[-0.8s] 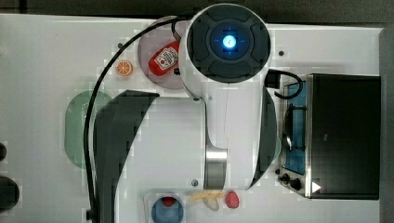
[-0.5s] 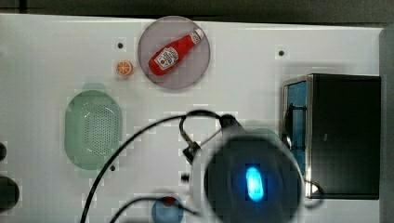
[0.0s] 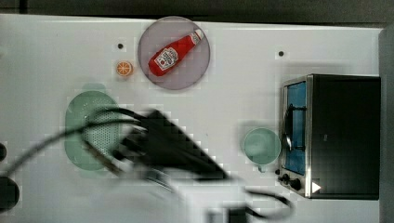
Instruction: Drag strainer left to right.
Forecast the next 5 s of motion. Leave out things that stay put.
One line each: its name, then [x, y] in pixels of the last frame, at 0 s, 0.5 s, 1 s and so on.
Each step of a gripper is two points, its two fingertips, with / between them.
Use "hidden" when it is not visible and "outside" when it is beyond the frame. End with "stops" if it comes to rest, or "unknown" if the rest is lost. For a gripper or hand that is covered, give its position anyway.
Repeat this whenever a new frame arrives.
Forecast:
green oval strainer: [94, 130] [94, 130] [94, 130] [94, 130] [94, 130] [97, 131] [111, 133] [134, 133] [179, 127] [203, 131] [214, 131]
gripper: [189, 181]/[148, 143] [82, 157]/[54, 131] [67, 151]/[57, 121] [83, 149]/[80, 123] [102, 148]/[102, 124] [118, 144]/[118, 120] [131, 148]/[132, 123] [154, 148]/[156, 123] [192, 142]/[194, 118] [212, 146]/[213, 123] [229, 144]/[229, 120]

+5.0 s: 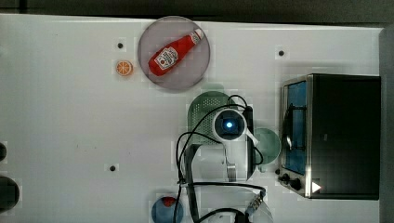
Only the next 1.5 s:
gripper: [229, 144]/[229, 120] [226, 138]/[220, 112] [213, 144]/[203, 114] [217, 162]/[197, 127]

